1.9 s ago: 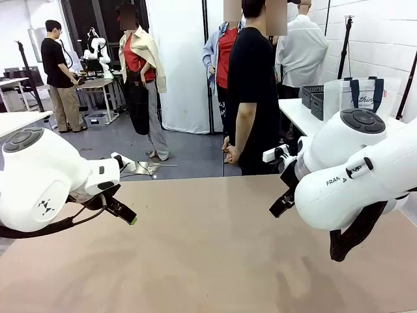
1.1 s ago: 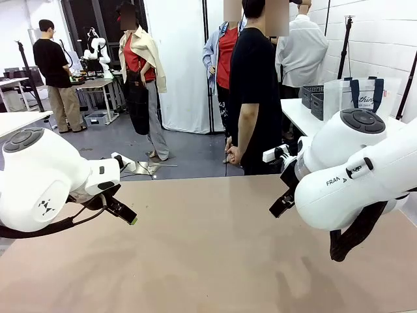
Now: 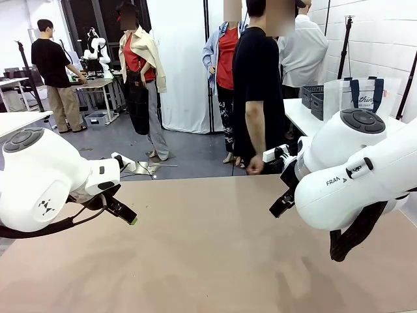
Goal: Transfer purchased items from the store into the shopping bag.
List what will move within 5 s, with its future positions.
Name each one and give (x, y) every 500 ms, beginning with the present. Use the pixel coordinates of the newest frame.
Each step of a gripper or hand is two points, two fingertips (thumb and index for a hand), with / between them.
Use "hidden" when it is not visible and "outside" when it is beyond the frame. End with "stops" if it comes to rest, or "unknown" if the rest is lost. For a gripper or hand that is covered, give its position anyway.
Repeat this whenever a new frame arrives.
translucent shopping bag with navy handles: (360, 106) (360, 106) (355, 106) (332, 106) (315, 107) (278, 121) (229, 157) (214, 186) (212, 195) stops
hand on the left: (261, 171)/(255, 174) (298, 134)/(297, 139) (324, 104)/(327, 111) (305, 102)/(308, 112) (280, 102)/(282, 113) (250, 111)/(249, 122) (213, 129)/(211, 141) (201, 148)/(199, 160) (200, 153)/(196, 165) (230, 151)/(218, 156) (233, 158)/(222, 165)
hand on the right: (240, 158)/(237, 165) outside outside (291, 116)/(293, 124) (297, 123)/(305, 131) (286, 137)/(285, 149) (244, 157)/(252, 180) (229, 178)/(237, 202) (231, 172)/(235, 204) (270, 143)/(274, 155) (280, 161)/(282, 171)

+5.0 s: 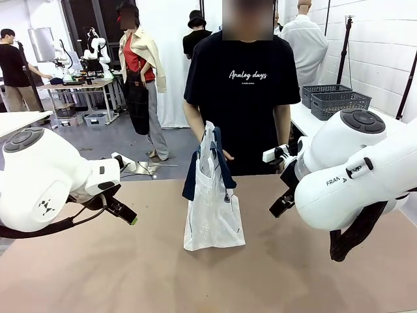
dark gray plastic basket: (341, 106) (341, 106) (341, 106) (341, 106) (341, 106) (341, 106) (341, 106) (340, 106) (342, 97) (348, 77) (343, 93)
hand on the left: (233, 158)/(222, 165) (237, 170)/(225, 175) (208, 164)/(203, 172) (239, 154)/(234, 163) (270, 144)/(266, 154) (299, 128)/(293, 137) (318, 110)/(322, 115) (325, 108)/(333, 110) (329, 99)/(336, 101) (332, 82)/(340, 82) (316, 89)/(321, 97)
hand on the right: (280, 161)/(282, 171) (278, 161)/(281, 172) (263, 158)/(266, 170) (279, 137)/(282, 146) (294, 116)/(298, 123) (309, 98)/(313, 104) (314, 97)/(319, 104) (312, 103)/(318, 108) (314, 96)/(321, 100) (318, 76)/(326, 79) (309, 89)/(318, 96)
robot's left gripper: (134, 223)/(114, 210) (134, 223)/(114, 210) (145, 219)/(124, 207) (150, 194)/(127, 187) (165, 170)/(139, 167) (173, 167)/(145, 167) (187, 155)/(158, 158) (198, 157)/(169, 161) (205, 152)/(177, 157) (207, 149)/(178, 154) (205, 161)/(176, 164)
robot's right gripper: (295, 200)/(274, 215) (295, 200)/(274, 215) (274, 195)/(252, 208) (277, 162)/(253, 170) (270, 135)/(244, 140) (261, 137)/(233, 139) (240, 137)/(211, 138) (237, 148)/(208, 147) (238, 152)/(209, 151) stops

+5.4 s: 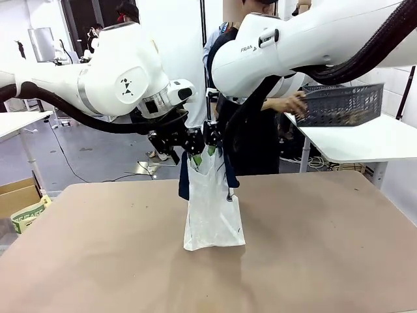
translucent shopping bag with navy handles: (211, 192) (210, 189) (209, 185) (205, 181) (203, 179) (206, 180) (209, 181) stops
dark gray plastic basket: (339, 106) (304, 151) (310, 173) (324, 192) (329, 200) stops
brown spiral notebook: hidden (302, 157) (302, 175) (316, 192) (321, 199) (321, 200) (318, 194) (313, 185) (308, 175) (301, 150) (285, 128)
white marker with blue cap: hidden hidden hidden hidden hidden hidden hidden hidden (329, 205) (334, 204) (338, 204)
yellow pencils: hidden (301, 171) (301, 197) (312, 219) (317, 228) stops
yellow item in clear packaging: hidden (323, 167) (330, 192) (343, 213) (349, 222) stops
hand on the left: (304, 95)/(306, 108) (264, 128)/(265, 140) (268, 142)/(269, 157) (277, 154)/(277, 172) (281, 159)/(280, 179) (279, 154)/(278, 168) (281, 152)/(281, 163) (286, 153)/(289, 166) (291, 155)/(296, 170) (278, 133)/(284, 145) (261, 118)/(263, 127)
hand on the right: (302, 100)/(311, 110) (280, 123)/(287, 133) (288, 138)/(296, 149) (300, 150)/(308, 162) (304, 152)/(313, 161) (311, 169)/(327, 178) (313, 170)/(329, 183) (310, 152)/(317, 167) (306, 133)/(304, 151) (301, 173)/(312, 187) (305, 199)/(328, 208)
robot's left gripper: (199, 164)/(179, 163) (191, 167)/(184, 167) (175, 166)/(175, 166) (160, 165)/(159, 165) (151, 168)/(150, 168) (157, 161)/(157, 161) (160, 166)/(160, 166) stops
robot's right gripper: (229, 154)/(210, 155) (225, 157)/(220, 158) (234, 154)/(234, 154) (243, 149)/(242, 149) (248, 149)/(248, 149) (256, 150)/(256, 150) (260, 154)/(259, 154) stops

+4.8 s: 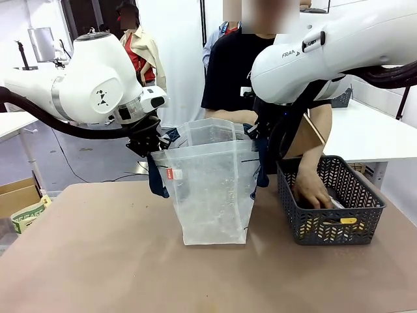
brown spiral notebook: (296, 135) (276, 124) (260, 117) (216, 105) (204, 129) (206, 162) (209, 195) (210, 209) stops
dark glossy bottle: (314, 204) (325, 200) (338, 186) (335, 145) (306, 115) (259, 116) (213, 117) (194, 119) (193, 120) (196, 140) (210, 228)
hand on the left: (270, 120)/(277, 130) (257, 116)/(255, 125) (248, 110)/(243, 119) (209, 86)/(192, 101) (193, 98)/(180, 111) (191, 94)/(182, 107) (190, 91)/(185, 103) (188, 94)/(186, 106) (187, 102)/(185, 115) (188, 108)/(185, 121) (197, 110)/(194, 122)
hand on the right: (297, 198)/(317, 209) (314, 198)/(338, 206) (324, 187)/(348, 195) (327, 143)/(342, 157) (305, 108)/(309, 125) (256, 112)/(262, 126) (207, 116)/(215, 127) (187, 119)/(197, 128) (187, 122)/(198, 130) (187, 124)/(199, 133) (192, 126)/(200, 141)

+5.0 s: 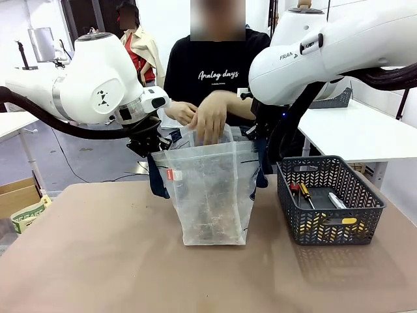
yellow and black screwdriver: (307, 196) (307, 196) (306, 196) (304, 197) (300, 188) (296, 175) (291, 162) hidden (211, 110) hidden hidden
white marker with blue cap: (338, 203) (338, 203) (335, 204) (333, 205) (328, 204) (322, 204) (315, 203) (304, 171) (251, 96) (232, 106) (214, 148)
yellow pencils: (317, 229) (317, 229) (317, 229) (317, 229) (315, 226) (312, 223) (310, 220) (301, 181) (248, 100) (221, 114) (207, 150)
hand on the left: (197, 110)/(194, 122) (246, 117)/(243, 125) (302, 180)/(299, 189) (305, 190)/(301, 201) (303, 180)/(299, 191) (299, 166)/(296, 176) (296, 152)/(294, 161) (253, 117)/(251, 125) (217, 106)/(210, 116) (212, 130)/(204, 144) (215, 84)/(208, 104)
hand on the right: (192, 126)/(200, 141) (296, 176)/(313, 181) (322, 200)/(341, 206) (323, 202)/(338, 208) (318, 204)/(333, 209) (312, 205)/(327, 211) (305, 207)/(322, 213) (297, 169)/(309, 179) (248, 96)/(254, 107) (222, 104)/(226, 117) (210, 109)/(215, 125)

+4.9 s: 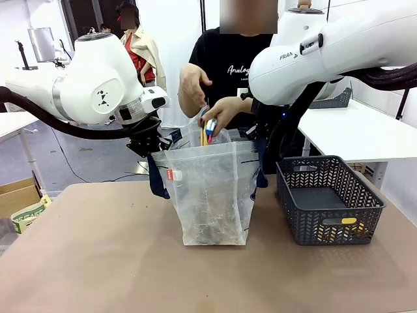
white marker with blue cap: (211, 126) (223, 235) stops
yellow pencils: (204, 132) (220, 221) stops
yellow item in clear packaging: (349, 222) (349, 222) (349, 222) (349, 222) (338, 214) (325, 204) (303, 181) (243, 107) (209, 97) (202, 140) (199, 151)
hand on the left: (211, 83)/(203, 105) (229, 87)/(225, 101) (296, 150)/(293, 165) (300, 191)/(305, 200) (305, 193)/(305, 204) (315, 188)/(305, 202) (310, 171)/(295, 185) (248, 105)/(239, 113) (211, 94)/(204, 104) (203, 129)/(193, 142) (197, 138)/(189, 151)
hand on the right: (203, 119)/(214, 134) (235, 70)/(220, 87) (298, 154)/(300, 168) (309, 183)/(314, 192) (312, 186)/(320, 196) (317, 186)/(327, 197) (314, 177)/(325, 188) (280, 127)/(285, 137) (233, 104)/(233, 115) (205, 121)/(209, 132) (200, 140)/(208, 148)

